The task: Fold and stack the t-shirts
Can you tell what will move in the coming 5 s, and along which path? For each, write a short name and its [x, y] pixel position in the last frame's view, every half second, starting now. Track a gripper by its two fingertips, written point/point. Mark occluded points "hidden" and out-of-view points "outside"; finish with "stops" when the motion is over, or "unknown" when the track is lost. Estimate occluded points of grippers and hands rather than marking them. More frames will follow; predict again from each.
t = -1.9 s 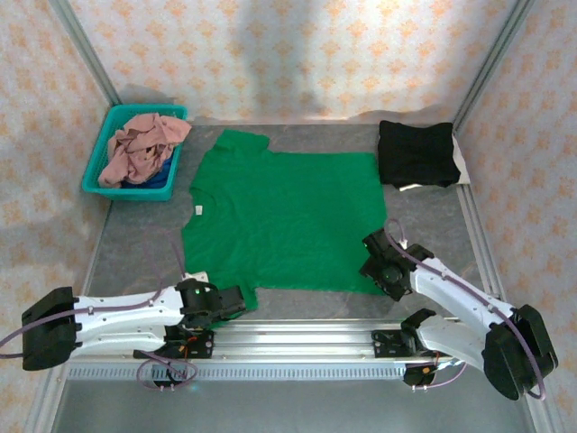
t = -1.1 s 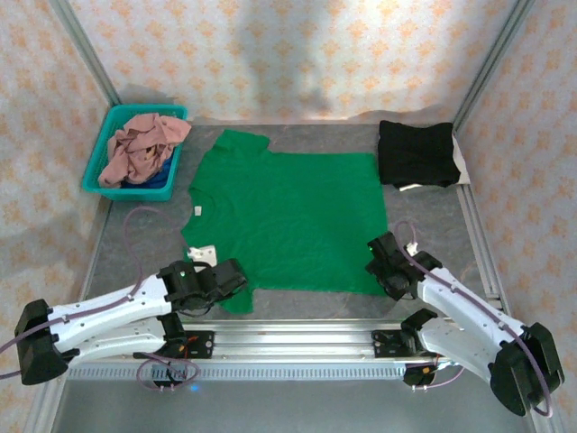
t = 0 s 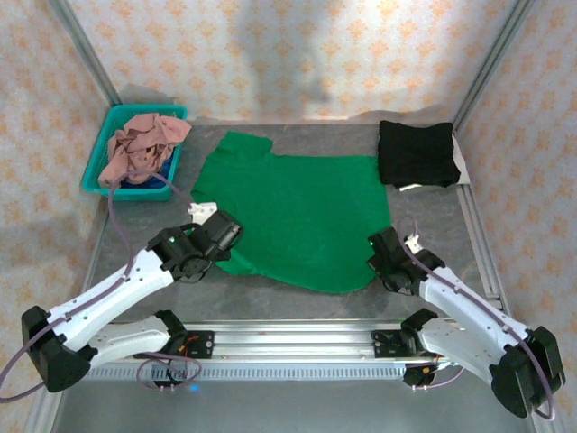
green t-shirt: [290, 216] [286, 205] [285, 202] [285, 201] [286, 201] [286, 208] stops
robot's left gripper: [212, 240]/[212, 240] [204, 215]/[204, 215] [207, 203]/[207, 203] [194, 195]/[210, 196] [202, 231]/[210, 230] [182, 249]/[187, 247] [188, 241]/[200, 236] [234, 244]/[245, 241] [245, 233]/[245, 233] [249, 203]/[257, 203] [220, 206]/[237, 207]
robot's right gripper: [383, 266]/[383, 266] [382, 233]/[382, 233] [379, 222]/[379, 222] [384, 209]/[392, 213] [359, 226]/[363, 228] [369, 238]/[373, 240] [359, 235]/[366, 238] [356, 234]/[363, 236] [356, 239]/[363, 241] stops

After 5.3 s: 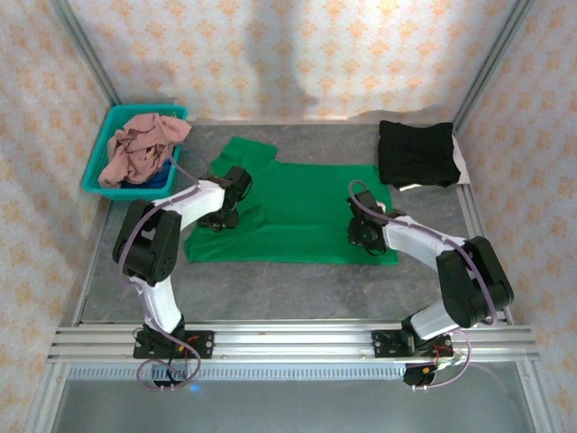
green t-shirt: [287, 210] [286, 209] [286, 209] [286, 208] [286, 209] [286, 209] [284, 213] [278, 221] [274, 226] stops
robot's left gripper: [206, 223]/[223, 224] [219, 219]/[221, 219] [218, 198]/[218, 198] [202, 193]/[221, 191] [192, 256]/[224, 249] [188, 269]/[217, 258] [213, 234]/[240, 225] [211, 262]/[239, 252] [205, 223]/[237, 213] [215, 158]/[238, 154] [207, 156]/[227, 152]
robot's right gripper: [357, 236]/[364, 238] [356, 236]/[362, 238] [356, 237]/[362, 239] [360, 240]/[366, 242] [373, 242]/[380, 246] [374, 258]/[382, 263] [363, 236]/[370, 242] [379, 250]/[388, 258] [367, 226]/[375, 232] [359, 169]/[371, 175] [355, 170]/[366, 174]

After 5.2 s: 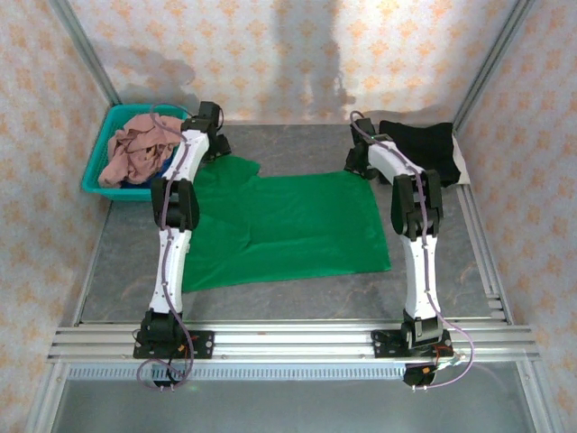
green t-shirt: [274, 226] [274, 225] [274, 225] [276, 227] [279, 241] stops
robot's left gripper: [212, 157]/[224, 153] [222, 155]/[222, 155] [221, 135]/[221, 135] [212, 168]/[212, 168] [195, 223]/[195, 223] [190, 221]/[190, 221] [191, 241]/[191, 241] [191, 249]/[191, 249] [186, 251]/[194, 248] [206, 235]/[223, 230] [230, 235]/[230, 235]
robot's right gripper: [352, 169]/[364, 174] [354, 169]/[360, 171] [359, 171]/[359, 171] [369, 174]/[369, 174] [377, 202]/[377, 202] [382, 208]/[382, 208] [384, 216]/[384, 216] [383, 227]/[385, 228] [372, 216]/[381, 221] [358, 230]/[366, 233] [359, 229]/[366, 232]

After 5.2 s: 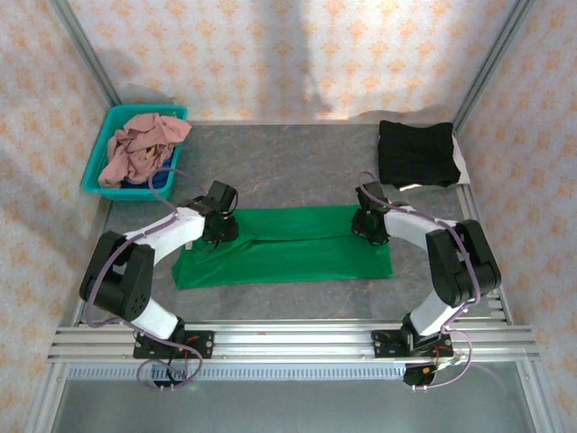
green t-shirt: [281, 244] [281, 244] [281, 244] [281, 244] [281, 244] [282, 246] [282, 248] [282, 251] [289, 243] [307, 224] [310, 220]
robot's left gripper: [224, 235]/[230, 234] [227, 232]/[227, 232] [220, 232]/[235, 230] [233, 226]/[235, 226] [236, 231]/[236, 231] [241, 265]/[248, 264] [220, 246]/[232, 244] [216, 266]/[229, 264] [227, 224]/[239, 221] [272, 164]/[290, 161] [256, 187]/[284, 182]
robot's right gripper: [359, 229]/[366, 232] [359, 228]/[366, 231] [359, 228]/[366, 231] [358, 225]/[364, 228] [358, 225]/[364, 228] [359, 227]/[365, 230] [346, 228]/[352, 230] [344, 217]/[350, 220] [361, 237]/[367, 240] [353, 262]/[362, 264] [343, 254]/[350, 255]

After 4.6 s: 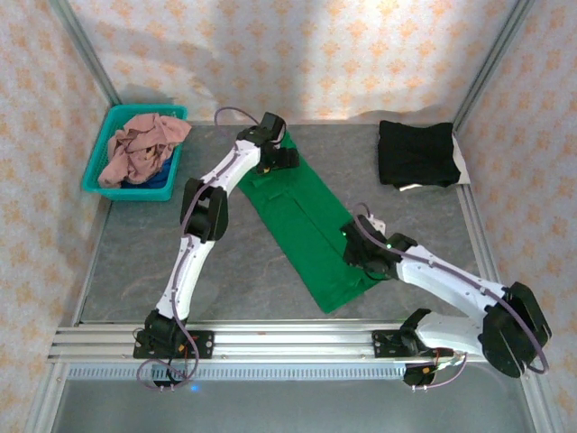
green t-shirt: [310, 220] [310, 220] [301, 220] [299, 221] [297, 221] [296, 220] [296, 219] [296, 217] [296, 193] [296, 187] [295, 185]
robot's left gripper: [270, 167]/[293, 163] [261, 197]/[289, 192] [278, 176]/[304, 172] [260, 181]/[289, 178] [235, 268]/[260, 270] [247, 288]/[264, 288] [253, 290]/[260, 290] [260, 279]/[260, 279] [255, 214]/[255, 214] [261, 198]/[261, 198] [263, 188]/[263, 188]
robot's right gripper: [351, 253]/[361, 256] [342, 254]/[349, 255] [310, 272]/[316, 273] [315, 263]/[332, 265] [329, 286]/[347, 290] [329, 296]/[345, 299] [327, 295]/[334, 296] [326, 279]/[326, 279] [334, 212]/[334, 212] [327, 193]/[327, 193] [326, 184]/[326, 184]

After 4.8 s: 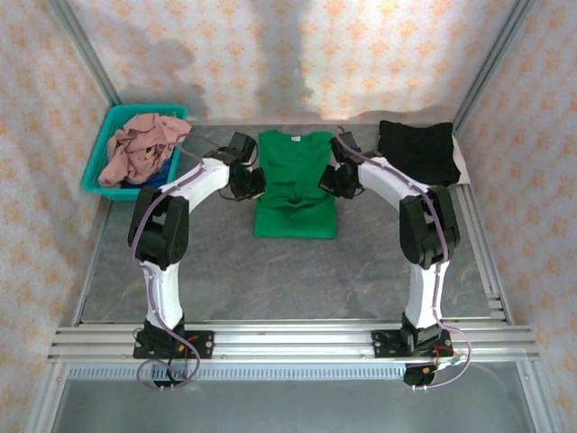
robot's left gripper: [261, 192]/[261, 192] [255, 191]/[262, 187] [245, 187]/[255, 183] [258, 211]/[265, 209] [271, 213]/[277, 212] [270, 228]/[275, 227] [262, 224]/[275, 221] [250, 229]/[264, 225] [246, 231]/[258, 227] [248, 232]/[253, 230] [258, 225]/[258, 225]
robot's right gripper: [328, 190]/[328, 190] [329, 192]/[331, 193] [321, 181]/[333, 186] [315, 185]/[321, 187] [312, 201]/[321, 204] [326, 233]/[333, 236] [329, 230]/[341, 236] [323, 231]/[331, 235] [323, 229]/[326, 230] [324, 229]/[325, 229] [328, 224]/[328, 224]

